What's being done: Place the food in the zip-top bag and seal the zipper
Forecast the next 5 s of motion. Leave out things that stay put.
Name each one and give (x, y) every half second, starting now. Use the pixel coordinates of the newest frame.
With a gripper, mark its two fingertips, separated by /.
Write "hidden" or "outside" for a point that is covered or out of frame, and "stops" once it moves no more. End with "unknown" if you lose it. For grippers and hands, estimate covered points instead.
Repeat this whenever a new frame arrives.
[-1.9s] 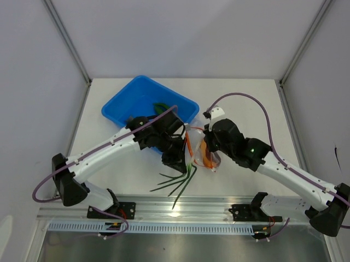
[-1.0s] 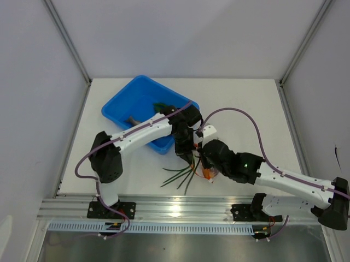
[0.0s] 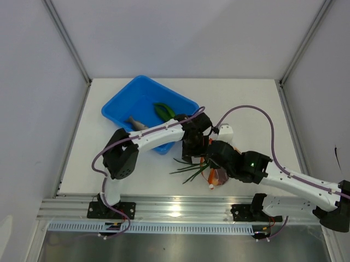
clear zip-top bag with orange zipper: (218, 165) (215, 164) (217, 165) (218, 166) (220, 167) (224, 152) (221, 152) (216, 159) (217, 161) (221, 161) (226, 161)
green onion: (196, 167) (197, 169) (198, 170) (199, 172) (200, 173) (213, 169) (222, 177) (227, 186) (232, 188) (235, 191) (237, 194)
orange toy food with dark centre: (214, 172) (215, 172) (216, 174) (216, 176) (217, 177) (226, 165) (220, 158) (210, 170) (214, 173) (219, 172) (225, 169)
reddish toy meat slice: (221, 174) (223, 173) (224, 174) (225, 174) (226, 175) hidden (230, 163) (202, 165) (202, 165) (212, 165) (226, 165)
robot's left gripper: (193, 164)/(207, 163) (188, 152)/(202, 152) (195, 159)/(197, 160) (202, 160)/(204, 161) (206, 162)/(206, 163) (214, 155)/(214, 155) (207, 163)/(207, 163) (211, 161)/(211, 161) (215, 159)/(215, 159) (219, 153)/(219, 153) (217, 158)/(217, 158)
robot's right gripper: (211, 155)/(211, 155) (213, 155)/(213, 155) (216, 155)/(216, 155) (216, 156)/(216, 156) (216, 156)/(216, 156) (227, 141)/(227, 141) (237, 140)/(237, 140) (233, 141)/(234, 141) (227, 147)/(235, 147) (231, 158)/(231, 158) (231, 153)/(236, 153)

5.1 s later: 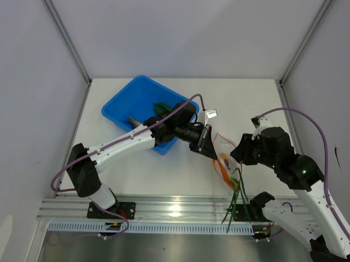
clear zip-top bag with orange zipper: (226, 161) (221, 161) (223, 160) (219, 160) (211, 144) (211, 141) (212, 139) stops
green onion: (237, 194) (226, 194) (228, 192) (216, 189) (208, 176) (210, 172) (207, 169) (207, 170) (211, 172) stops
orange toy food with dark centre: (226, 169) (216, 173) (220, 168) (221, 162) (212, 150) (213, 147) (212, 143) stops
reddish toy meat slice: (227, 165) (213, 166) (225, 169) (226, 173) (217, 160) (218, 158) (216, 155) stops
robot's left gripper: (217, 158)/(217, 158) (216, 159)/(216, 159) (213, 158)/(216, 158) (195, 157)/(203, 163) (187, 178)/(197, 187) (200, 181)/(205, 185) (200, 178)/(210, 184) (197, 177)/(206, 181) (202, 180)/(209, 184) (206, 180)/(213, 184) (210, 178)/(213, 179)
robot's right gripper: (231, 153)/(236, 153) (227, 154)/(234, 154) (231, 155)/(231, 155) (225, 151)/(225, 151) (219, 137)/(219, 137) (221, 133)/(221, 133) (219, 130)/(219, 130) stops

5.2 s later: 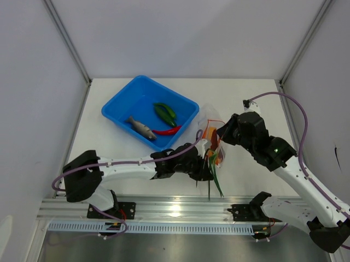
clear zip-top bag with orange zipper: (211, 137) (209, 139) (208, 143) (208, 147) (207, 149) (207, 149) (208, 149) (209, 149) (212, 151) (209, 148) (201, 150)
green onion: (212, 170) (206, 163) (202, 150) (202, 144) (204, 147) (206, 153) (207, 152) (208, 152) (204, 148) (206, 144) (203, 147)
orange toy food with dark centre: (213, 143) (210, 144) (209, 150) (206, 156) (204, 159) (204, 159) (205, 159) (206, 159) (202, 158) (199, 154) (192, 160)
reddish toy meat slice: (219, 153) (214, 155) (212, 157) (212, 159) (212, 160) (213, 160) (213, 159) (214, 158) (220, 158) (218, 156) (206, 162)
robot's left gripper: (212, 178)/(212, 178) (206, 179)/(206, 179) (203, 160)/(203, 160) (199, 150)/(199, 150) (203, 154)/(203, 154) (207, 155)/(207, 155) (206, 154)/(206, 154) (206, 148)/(207, 148) (203, 143)/(203, 143) (203, 142)/(210, 142) (188, 143)/(205, 146)
robot's right gripper: (218, 130)/(218, 130) (218, 133)/(218, 133) (218, 135)/(218, 135) (213, 140)/(213, 140) (212, 140)/(212, 140) (209, 135)/(209, 135) (210, 135)/(210, 135) (209, 139)/(209, 139) (209, 140)/(209, 140) (209, 141)/(209, 141) (214, 138)/(214, 138)

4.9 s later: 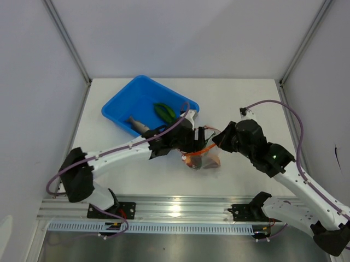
clear zip-top bag with orange zipper: (202, 149) (196, 155) (195, 162) (200, 156) (201, 154) (210, 152) (218, 148) (220, 144) (220, 142) (219, 139) (219, 132)
green onion: (203, 146) (198, 151) (194, 156) (198, 152) (202, 152) (210, 150) (214, 145) (214, 142) (214, 140) (213, 137) (213, 131)
orange toy food with dark centre: (193, 159) (187, 164) (191, 173) (199, 163) (204, 161) (213, 159) (218, 158) (220, 155) (219, 153) (218, 149) (217, 144)
reddish toy meat slice: (208, 160) (196, 170) (202, 176) (207, 164) (207, 162) (218, 161) (229, 151) (231, 148) (231, 146) (231, 143) (231, 139)
robot's left gripper: (191, 145)/(206, 147) (186, 146)/(200, 152) (206, 146)/(211, 148) (198, 140)/(205, 143) (181, 135)/(185, 136) (157, 126)/(166, 125) (156, 109)/(171, 104) (148, 112)/(163, 104) (145, 123)/(159, 113) (140, 122)/(155, 113) (142, 121)/(157, 114)
robot's right gripper: (214, 138)/(214, 138) (215, 140)/(215, 140) (209, 141)/(209, 141) (211, 138)/(211, 138) (211, 139)/(211, 139) (220, 135)/(220, 135) (221, 131)/(221, 131) (220, 129)/(220, 129) (220, 128)/(220, 128) (217, 123)/(217, 123) (218, 116)/(218, 116)

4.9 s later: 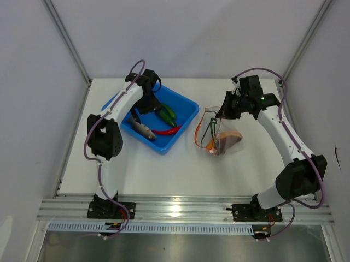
clear zip-top bag with orange zipper: (218, 133) (222, 131) (221, 130) (221, 131) (221, 131) (222, 131) (222, 129) (223, 127) (218, 129) (214, 131) (212, 137)
green onion: (212, 131) (216, 129) (215, 128) (215, 128) (216, 129) (216, 129) (217, 125) (218, 125) (213, 125) (208, 128) (207, 136)
grey toy fish: (142, 128) (142, 129) (141, 134) (140, 133) (140, 131) (139, 130) (146, 117) (175, 116) (184, 137) (191, 149) (197, 145)
orange toy food with dark centre: (215, 144) (220, 143) (219, 141) (219, 142) (220, 142) (220, 143) (220, 141) (221, 139) (216, 140) (212, 142) (210, 149)
reddish toy meat slice: (229, 140) (234, 137) (232, 136) (232, 136) (232, 137) (233, 137) (232, 136) (233, 135) (229, 135) (224, 136) (220, 141)
robot's left gripper: (140, 123)/(155, 116) (143, 127)/(157, 121) (140, 128)/(154, 122) (135, 131)/(148, 124) (132, 139)/(145, 133) (142, 130)/(142, 130) (146, 116)/(146, 116) (179, 108)/(179, 108) (189, 137)/(189, 137) (193, 145)/(193, 145) (199, 140)/(199, 140)
robot's right gripper: (217, 116)/(217, 116) (221, 115)/(221, 115) (221, 114)/(221, 114) (221, 115)/(221, 115) (222, 116)/(222, 116) (223, 116)/(223, 116) (224, 113)/(224, 113) (225, 112)/(225, 112) (220, 113)/(220, 113) (214, 115)/(214, 115) (211, 123)/(211, 123)

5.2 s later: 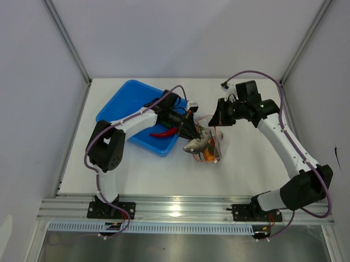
clear zip-top bag with orange zipper: (211, 140) (208, 141) (211, 138) (213, 135) (214, 130) (215, 131) (212, 129) (212, 131) (214, 132) (216, 133) (218, 134)
green onion: (206, 139) (202, 139) (205, 137) (208, 135) (211, 129) (211, 131) (209, 126) (211, 128) (212, 129) (213, 130) (215, 131)
grey toy fish: (200, 143) (201, 144) (207, 143) (213, 142) (218, 139) (219, 140) (217, 139) (216, 143) (219, 142) (221, 143) (224, 145)
orange toy food with dark centre: (209, 152) (204, 152) (209, 147) (214, 141) (214, 140) (214, 141) (211, 140) (211, 143) (213, 144) (215, 145) (217, 146)
reddish toy meat slice: (218, 143) (217, 144) (218, 144) (220, 145) (222, 142) (225, 141) (222, 140) (221, 145) (223, 145) (226, 145) (229, 146)
robot's left gripper: (200, 141)/(200, 141) (204, 140)/(204, 140) (198, 139)/(209, 129) (193, 134)/(204, 127) (196, 130)/(204, 128) (194, 141)/(203, 140) (197, 137)/(197, 137) (200, 137)/(200, 137) (200, 136)/(203, 136) (206, 134)/(206, 134) (209, 138)/(209, 138)
robot's right gripper: (209, 124)/(209, 124) (204, 125)/(204, 125) (206, 119)/(206, 119) (216, 118)/(216, 118) (221, 120)/(221, 120) (221, 117)/(221, 117) (221, 114)/(221, 114) (224, 117)/(224, 117) (224, 117)/(224, 117) (229, 117)/(229, 117) (236, 116)/(236, 116)

